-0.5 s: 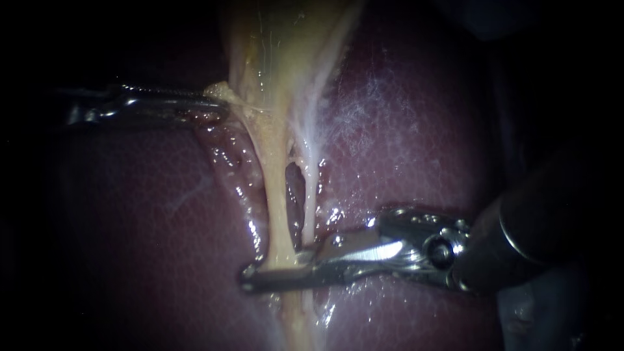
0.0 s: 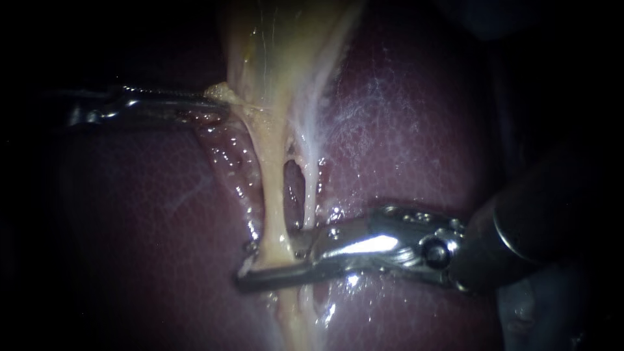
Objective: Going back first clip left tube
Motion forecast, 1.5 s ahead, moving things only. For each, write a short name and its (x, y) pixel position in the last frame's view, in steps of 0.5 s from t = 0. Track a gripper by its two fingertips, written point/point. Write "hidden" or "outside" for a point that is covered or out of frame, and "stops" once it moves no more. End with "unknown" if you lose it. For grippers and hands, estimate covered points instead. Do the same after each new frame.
right gripper: (247, 248)/(238, 284) (282, 215)/(278, 276) (343, 186)/(345, 254) (371, 173)/(374, 240)

